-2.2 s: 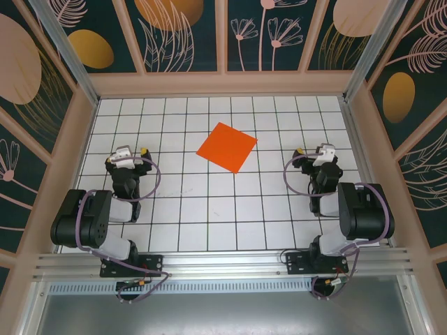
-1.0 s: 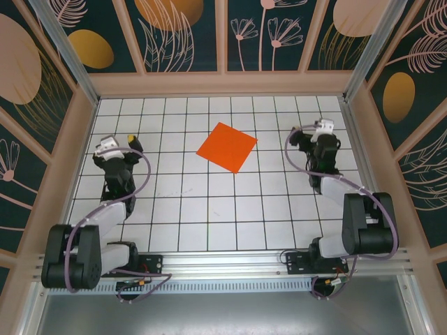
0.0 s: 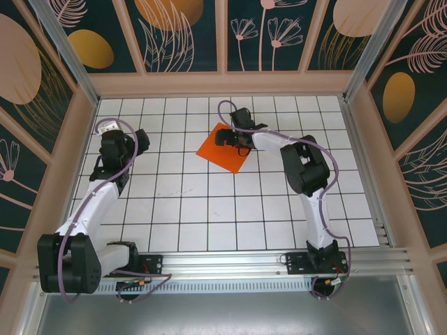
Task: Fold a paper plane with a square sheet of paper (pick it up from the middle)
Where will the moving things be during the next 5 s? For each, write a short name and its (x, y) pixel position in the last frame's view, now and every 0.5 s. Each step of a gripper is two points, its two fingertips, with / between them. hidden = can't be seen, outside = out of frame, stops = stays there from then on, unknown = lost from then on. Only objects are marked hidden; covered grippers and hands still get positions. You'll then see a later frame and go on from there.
orange paper sheet: (227, 147) (254, 179) (257, 181) (260, 183) (261, 184) (261, 182) (244, 170) (237, 166) (243, 168) stops
robot's left gripper: (116, 145)/(139, 134) (119, 145)/(142, 135) (124, 145)/(146, 135) (124, 147)/(147, 137) (125, 148)/(147, 138) (123, 148)/(145, 138) (130, 147)/(151, 137) (159, 150)/(175, 140) (191, 163)/(203, 155) (226, 168)/(233, 163) (236, 166)/(238, 164)
robot's right gripper: (220, 140)/(239, 142) (249, 171)/(270, 176) (249, 172)/(272, 170) (250, 185)/(271, 178) (251, 185)/(272, 179) (253, 184)/(271, 179) (242, 173)/(246, 173) (238, 164)/(243, 166) (245, 164)/(256, 168) stops

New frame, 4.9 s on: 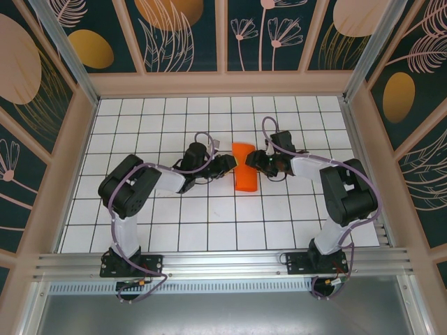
robot's left gripper: (235, 166)/(238, 163) (240, 160)/(241, 160) (242, 162)/(243, 162) (239, 166)/(239, 166) (230, 164)/(237, 160) (220, 159)/(227, 156) (228, 160)/(231, 158) (236, 160)/(237, 159) (240, 161)/(240, 161) (241, 162)/(241, 162) (243, 163)/(243, 163)
robot's right gripper: (247, 163)/(257, 168) (258, 153)/(269, 160) (260, 158)/(270, 166) (249, 165)/(260, 169) (251, 167)/(259, 169) (250, 168)/(259, 170) stops

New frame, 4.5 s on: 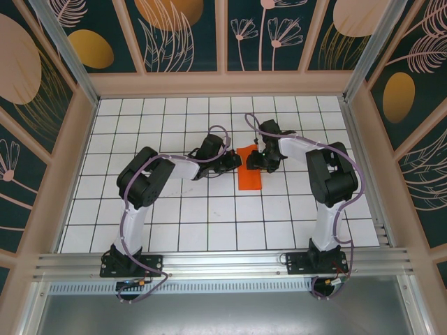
robot's right gripper: (250, 170)/(260, 171) (250, 171)/(260, 171) (250, 170)/(260, 171) (258, 159)/(268, 161) (248, 165)/(249, 165) (248, 168)/(249, 168) (264, 174)/(264, 174) (251, 158)/(251, 158) (256, 163)/(256, 164) (257, 153)/(257, 154) (253, 155)/(253, 155)

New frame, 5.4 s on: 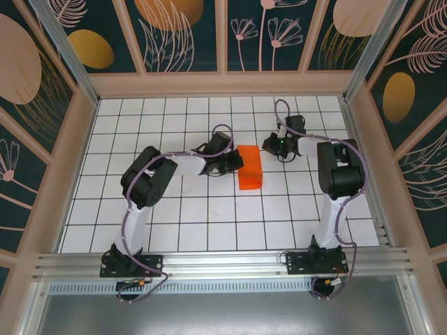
orange paper sheet: (250, 167) (250, 168) (250, 168) (250, 168) (250, 168) (250, 169) (250, 168) (249, 168) (247, 168) (233, 169) (223, 170)
robot's left gripper: (240, 165)/(241, 165) (240, 165)/(241, 165) (240, 165)/(241, 165) (240, 165)/(241, 165) (240, 165)/(241, 165) (240, 165)/(241, 165) (240, 165)/(241, 165) (240, 165)/(241, 165) (235, 158)/(237, 158) (207, 164)/(210, 163) (197, 171)/(200, 170)
robot's right gripper: (263, 147)/(263, 147) (250, 151)/(250, 151) (260, 147)/(261, 147) (257, 161)/(257, 161) (253, 177)/(254, 177) (262, 184)/(263, 184) (255, 178)/(255, 178) (262, 190)/(262, 190) (258, 171)/(258, 172) (243, 177)/(244, 177) (223, 166)/(223, 166)

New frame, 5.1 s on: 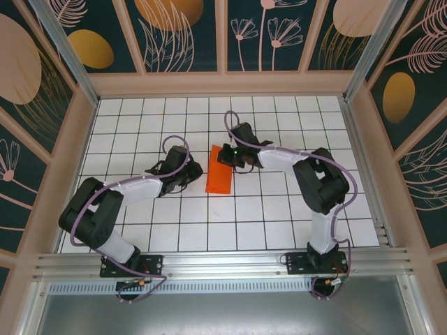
orange paper sheet: (221, 170) (229, 172) (238, 174) stops
robot's left gripper: (197, 171)/(200, 170) (197, 167)/(200, 165) (213, 173)/(215, 172) (234, 178)/(234, 178) (239, 180)/(239, 180) (239, 185)/(239, 185) stops
robot's right gripper: (219, 160)/(220, 160) (222, 159)/(222, 159) (249, 167)/(249, 167) (249, 177)/(249, 177) (247, 181)/(247, 181) (246, 182)/(246, 183) (246, 183)/(246, 183) (245, 182)/(245, 182) (245, 182)/(245, 182) (256, 177)/(256, 177) (275, 168)/(275, 169)

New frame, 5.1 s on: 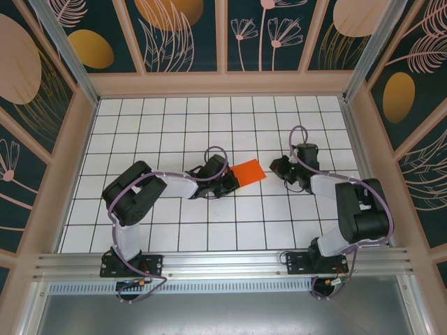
orange paper sheet: (240, 176) (240, 176) (240, 176) (240, 176) (240, 176) (240, 175) (234, 177) (230, 179) (230, 178) stops
robot's left gripper: (237, 186)/(238, 186) (238, 186)/(238, 186) (231, 189)/(232, 189) (221, 191)/(222, 191) (211, 187)/(211, 187) (192, 173)/(198, 169) (185, 173)/(194, 167) (189, 174)/(198, 168) (200, 181)/(209, 176) (208, 186)/(217, 183) (210, 189)/(219, 185)
robot's right gripper: (271, 166)/(271, 166) (251, 179)/(251, 179) (252, 179)/(252, 179) (252, 179)/(252, 179) (253, 173)/(254, 173) (233, 164)/(236, 165) (225, 167)/(231, 167) (226, 163)/(235, 162) (239, 164)/(249, 167) (235, 159)/(245, 160) (233, 163)/(241, 165)

